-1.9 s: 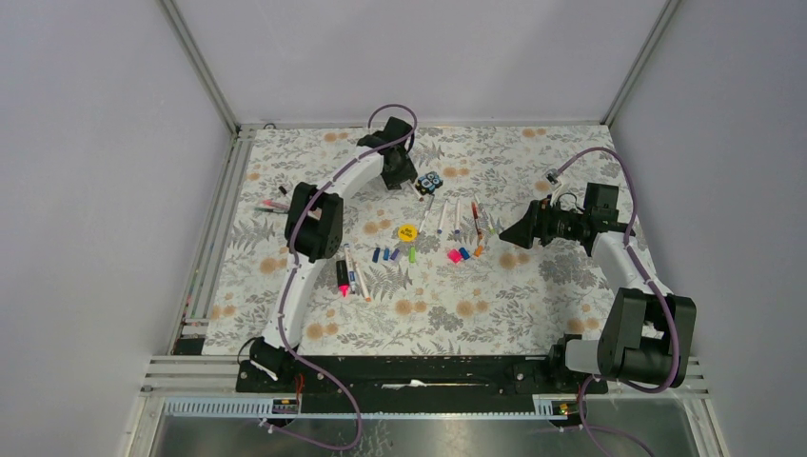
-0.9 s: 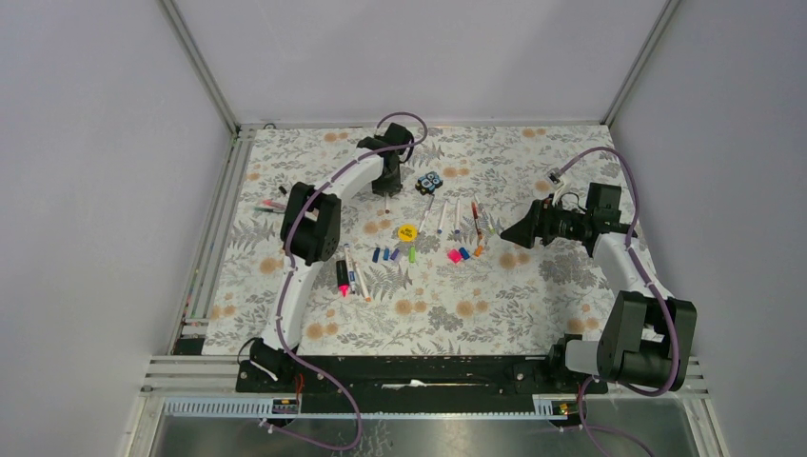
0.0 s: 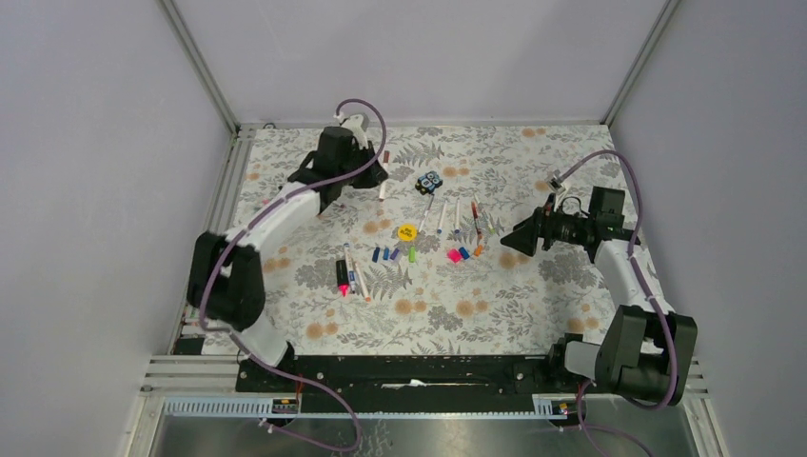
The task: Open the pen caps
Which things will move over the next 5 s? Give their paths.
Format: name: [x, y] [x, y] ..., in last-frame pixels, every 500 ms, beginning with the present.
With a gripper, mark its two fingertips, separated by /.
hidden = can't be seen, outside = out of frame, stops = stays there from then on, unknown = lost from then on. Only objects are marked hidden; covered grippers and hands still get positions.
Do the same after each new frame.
white marker body with brown tip: [383, 179] [410, 195] [441, 211] [472, 228] [490, 237] [492, 236] [493, 236] [493, 242] stops
brown pen cap: [386, 158] [412, 169] [444, 186] [475, 203] [494, 212] [496, 210] [497, 211] [496, 216] stops
robot's left gripper: [385, 176]/[387, 176] [426, 208]/[427, 208] [476, 230]/[477, 231] [490, 231]/[491, 231] [493, 233]/[494, 233] [494, 233]/[495, 233] [494, 230]/[498, 234] [454, 202]/[471, 216] [479, 204]/[491, 213] [499, 217]/[502, 219] [502, 218]/[502, 218]
robot's right gripper: [502, 239]/[514, 228] [500, 253]/[506, 235] [490, 259]/[489, 245] [485, 256]/[484, 247] [484, 254]/[483, 250] [482, 254]/[481, 250] [481, 254]/[480, 252] [481, 261]/[481, 259] stops

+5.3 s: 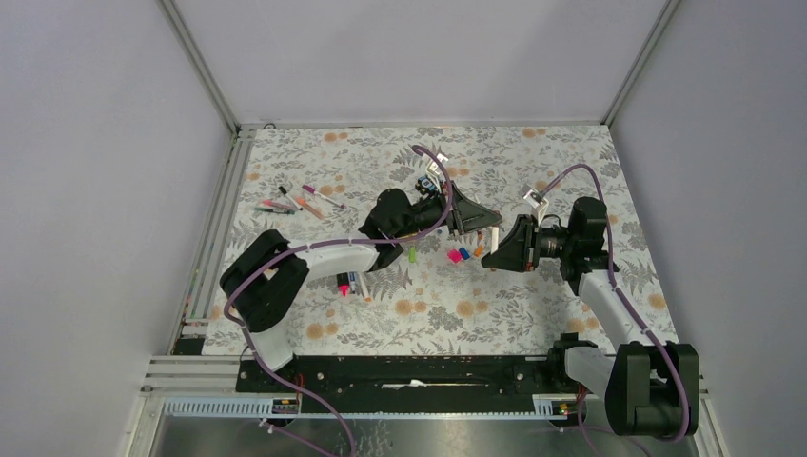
white marker body with brown tip: [493, 244] [492, 248] [494, 249] [510, 237] [514, 235] [515, 236] [516, 236] [516, 236] [520, 228] [518, 215] [509, 214]
brown pen cap: [496, 218] [471, 151] [445, 134] [421, 214] hidden hidden hidden [422, 263] stops
robot's left gripper: [501, 215]/[501, 216] [476, 130]/[476, 131] [447, 132]/[448, 133] [416, 222]/[418, 222] [430, 263]/[432, 263] [429, 266]/[431, 266] [422, 261]/[427, 262] [417, 260]/[429, 261] [387, 230]/[421, 235] [335, 226]/[369, 222] [334, 228]/[369, 224]
robot's right gripper: [482, 262]/[481, 260] [481, 266]/[481, 264] [484, 264]/[483, 263] [498, 247]/[499, 246] [506, 250]/[507, 249] [506, 251]/[508, 249] [506, 251]/[508, 249] [506, 251]/[508, 249] [510, 249]/[512, 247] [514, 223]/[516, 222] [504, 227]/[507, 226]

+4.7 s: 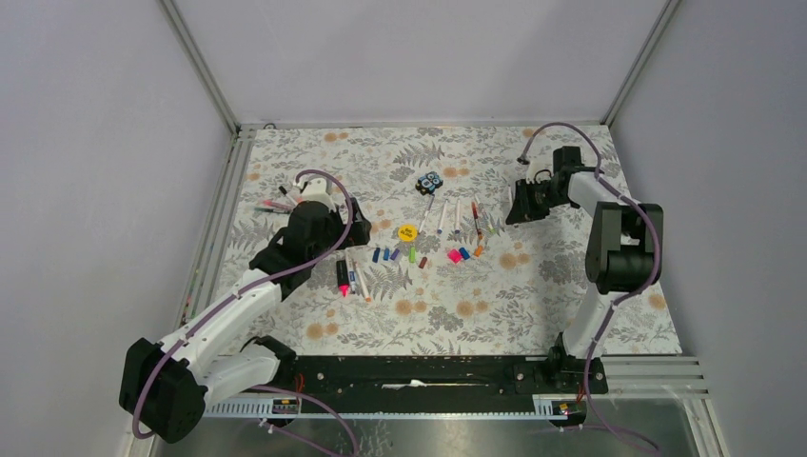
white marker body with brown tip: [513, 208] [504, 218] [499, 225] stops
robot's left gripper: [335, 228]/[369, 224] [332, 230]/[367, 226] [330, 232]/[365, 228] [335, 233]/[368, 229] [321, 221]/[350, 206] [314, 212]/[341, 192] [317, 208]/[339, 192] [320, 207]/[341, 192] [323, 204]/[339, 193] [327, 200]/[333, 197] [334, 206]/[336, 205]
robot's right gripper: [507, 222]/[510, 222] [503, 229]/[506, 229] [502, 231]/[509, 230] [500, 230]/[514, 227] [503, 241]/[520, 229] stops

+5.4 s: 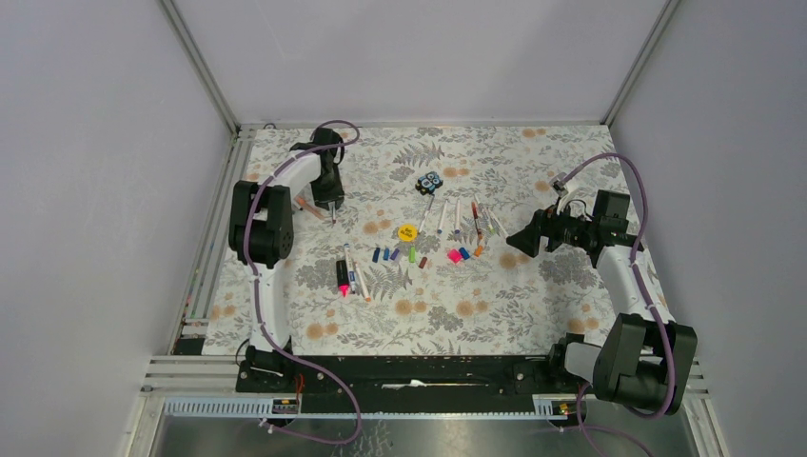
white marker body with magenta tip: [332, 207] [333, 207] [344, 192] [402, 203] [450, 216] [472, 219] [476, 219] [478, 224] [478, 231] stops
magenta pen cap: hidden hidden [343, 169] [401, 177] [449, 187] [470, 190] [475, 190] [476, 195] [475, 201] [475, 203] [471, 192]
robot's left gripper: [329, 209]/[338, 208] [335, 208]/[337, 208] [346, 196]/[348, 196] [402, 209]/[403, 209] [454, 222]/[455, 222] [474, 224]/[475, 225] [480, 225]/[481, 226] [472, 221]/[482, 224] [434, 191]/[452, 200] [470, 203]/[479, 207] [483, 205]/[484, 206]
robot's right gripper: [508, 239]/[525, 227] [510, 238]/[527, 227] [508, 241]/[523, 227] [504, 251]/[514, 232] [480, 250]/[483, 235] [472, 244]/[471, 236] [469, 243]/[468, 240] [469, 246]/[469, 245] [470, 255]/[470, 254] stops

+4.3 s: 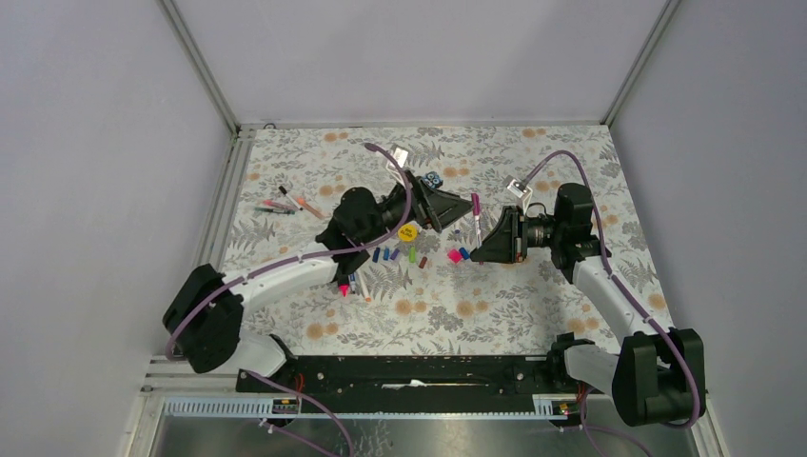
white marker body with magenta tip: [478, 232] [478, 232] [481, 237] [483, 241] [506, 230] [524, 224] [526, 226] [526, 226] [526, 226] [526, 226] [531, 215]
magenta pen cap: [475, 203] [475, 203] [462, 168] [448, 132] [421, 173] hidden hidden hidden hidden [438, 265] [438, 265]
robot's left gripper: [461, 197]/[474, 203] [480, 204]/[484, 206] [483, 200]/[484, 200] [455, 85]/[455, 86] [418, 169]/[420, 170] [425, 246]/[427, 246] [434, 266]/[436, 267] [437, 269]/[441, 270] [434, 264]/[443, 267] [430, 249]/[445, 252] [366, 225]/[403, 229]
robot's right gripper: [470, 256]/[470, 255] [470, 256]/[470, 255] [470, 256]/[470, 255] [470, 272]/[469, 271] [501, 245]/[501, 244] [515, 246]/[517, 245] [517, 248]/[519, 246] [517, 248]/[519, 246] [517, 248]/[519, 247] [517, 248]/[519, 247] [523, 237]/[525, 237]

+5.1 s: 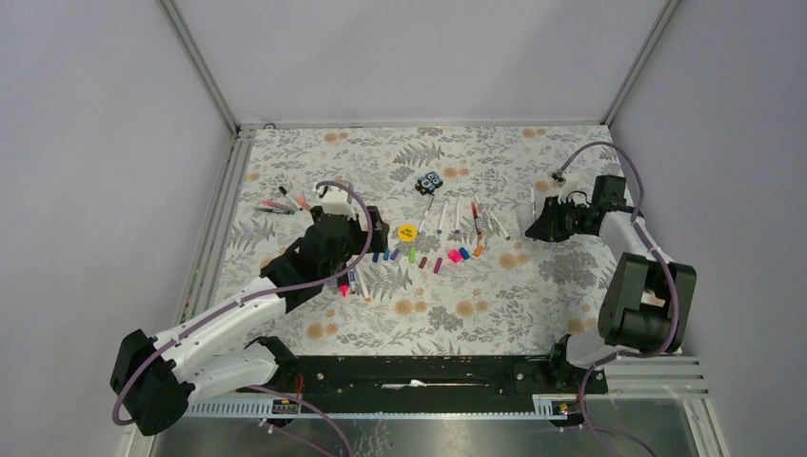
white marker body with magenta tip: [533, 211] [525, 212] [511, 225] [502, 234] stops
robot's left gripper: [352, 225]/[388, 226] [350, 230]/[386, 231] [349, 231]/[385, 231] [347, 232]/[383, 231] [331, 231]/[365, 224] [314, 232]/[342, 214] [303, 218]/[323, 205] [309, 215]/[325, 206] [309, 216]/[322, 210] [314, 213]/[317, 212] [317, 209]/[320, 208]
robot's right gripper: [526, 233]/[529, 232] [522, 234]/[524, 234] [518, 239]/[523, 240] [517, 243]/[524, 243] [511, 253]/[530, 246] stops

